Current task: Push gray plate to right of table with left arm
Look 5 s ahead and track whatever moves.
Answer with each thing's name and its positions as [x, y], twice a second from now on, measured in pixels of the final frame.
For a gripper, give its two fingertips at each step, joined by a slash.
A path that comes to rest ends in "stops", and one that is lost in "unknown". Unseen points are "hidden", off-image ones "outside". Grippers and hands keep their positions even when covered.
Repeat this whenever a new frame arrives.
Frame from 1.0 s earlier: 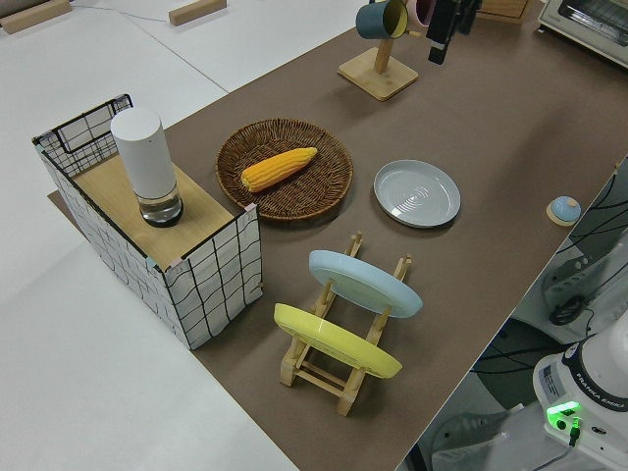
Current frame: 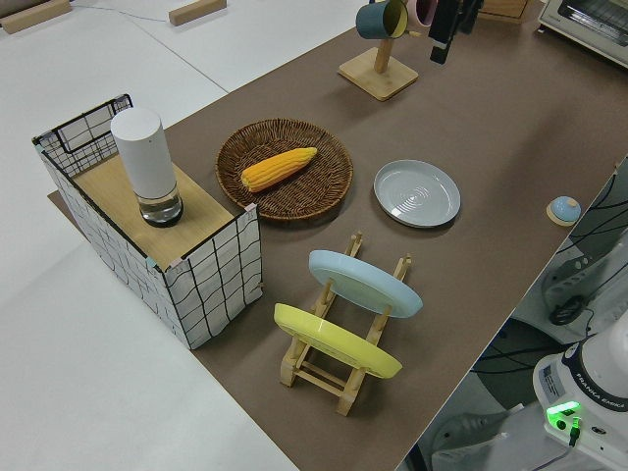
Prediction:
gray plate: [417, 193] [417, 193] [417, 193] [417, 193] [417, 193] [417, 193] [417, 193] [422, 190] [439, 179] [457, 165] [483, 144]
black robot gripper: [438, 62]/[465, 32] [439, 71]/[465, 41] [437, 87]/[463, 56] [420, 141]/[445, 109] [405, 190]/[428, 158] [405, 208]/[424, 181] [405, 226]/[420, 204] [411, 232]/[421, 215] [427, 215]/[434, 203] [447, 195]/[451, 190] [477, 172]/[481, 166]

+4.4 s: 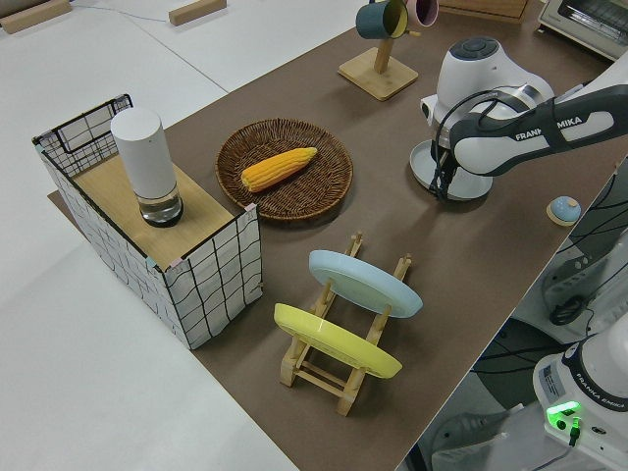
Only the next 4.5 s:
gray plate: [451, 170] [478, 148] [505, 127] [527, 110] [530, 110] stops
black robot gripper: [441, 200]/[444, 194] [471, 176]/[475, 171] [502, 153]/[506, 147] [525, 134]/[531, 128] [523, 138]/[536, 124] [516, 141]/[536, 119] [441, 120]/[463, 93] [443, 101]/[467, 71] [446, 82]/[470, 50] [448, 67]/[473, 32]

